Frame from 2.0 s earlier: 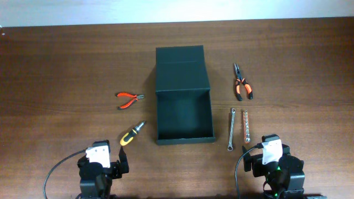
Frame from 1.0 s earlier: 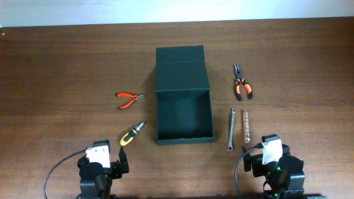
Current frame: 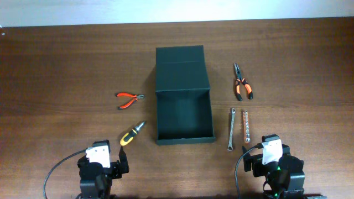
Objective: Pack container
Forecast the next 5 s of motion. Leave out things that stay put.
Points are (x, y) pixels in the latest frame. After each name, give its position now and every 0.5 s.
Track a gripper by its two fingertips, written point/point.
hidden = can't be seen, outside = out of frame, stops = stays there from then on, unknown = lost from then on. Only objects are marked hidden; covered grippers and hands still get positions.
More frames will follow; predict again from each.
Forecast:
robot's right gripper: (244, 148)/(271, 142) (244, 148)/(271, 142) (248, 147)/(276, 142) (253, 124)/(283, 117) (250, 79)/(280, 72) (242, 80)/(268, 75) (247, 83)/(271, 80) (244, 91)/(267, 89) (244, 90)/(267, 89) (250, 92)/(259, 92) (253, 92)/(254, 92)

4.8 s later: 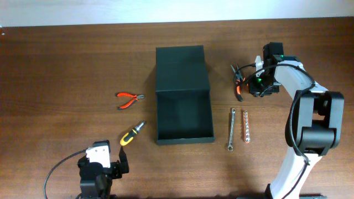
orange and black needle-nose pliers: (242, 83) (244, 72) (221, 78) (190, 93) (185, 110) (184, 111) (185, 113) stops
robot's right gripper: (252, 92)/(256, 92) (254, 87)/(255, 87) (239, 75)/(240, 75) (202, 100)/(203, 100) (202, 113)/(202, 113) (198, 113)/(199, 112) (195, 116)/(199, 110) (186, 101)/(198, 90) (233, 99)/(260, 91) (246, 119)/(272, 123) (240, 129)/(261, 133)

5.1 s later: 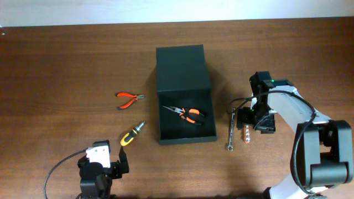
orange socket rail: (246, 127) (246, 127) (246, 127) (246, 127) (249, 127) (252, 115) (211, 102) (199, 110) (193, 118) stops
robot's right gripper: (240, 129)/(260, 132) (240, 124)/(259, 127) (243, 127)/(256, 129) (244, 126)/(255, 128) (249, 128)/(250, 128) (250, 114)/(251, 114) (207, 101)/(207, 100) (190, 111)/(190, 110) (190, 121)/(193, 117) (183, 111)/(192, 100) (227, 94)/(249, 89)

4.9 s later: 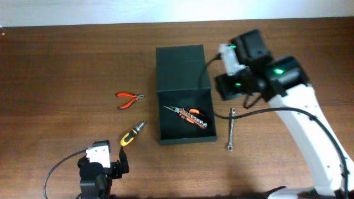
silver wrench: (232, 129) (232, 129) (232, 129) (232, 129) (232, 129) (232, 129) (233, 130) (234, 116) (218, 100) (195, 107) (188, 117)
robot's right gripper: (218, 89)/(235, 82) (228, 115)/(256, 115) (226, 117)/(251, 122) (226, 121)/(246, 125) (227, 119)/(243, 122) (228, 121)/(240, 123) (233, 121)/(234, 122) (234, 108)/(234, 108) (217, 86)/(217, 86) (180, 100)/(180, 100) (182, 112)/(182, 111)

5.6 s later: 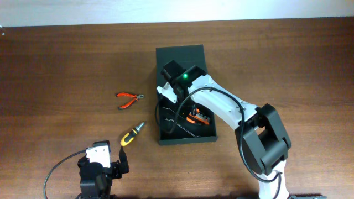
robot's left gripper: (94, 152)/(122, 149) (94, 152)/(122, 149) (94, 152)/(122, 149) (94, 152)/(122, 149) (94, 152)/(122, 149) (95, 151)/(123, 148) (95, 112)/(126, 110) (103, 109)/(122, 89) (112, 114)/(121, 90) (119, 116)/(124, 92) (124, 119)/(128, 99)
robot's right gripper: (176, 120)/(188, 104) (189, 103)/(210, 81) (238, 120)/(268, 106) (242, 141)/(272, 131) stops

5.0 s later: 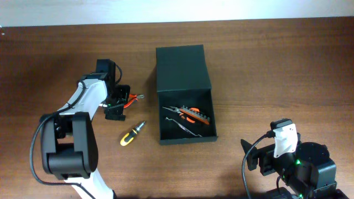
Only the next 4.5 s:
small red cutting pliers: (129, 99) (132, 99) (134, 99) (145, 97) (171, 92) (190, 108) (189, 122) (183, 129) stops
robot's left gripper: (124, 119)/(128, 99) (127, 115)/(129, 106) (128, 111)/(129, 109) (124, 97)/(124, 96) (158, 96)/(159, 94) (178, 109)/(179, 108) (178, 124)/(179, 123) (177, 125)/(184, 115) (139, 126)/(144, 108) (123, 143)/(121, 124)

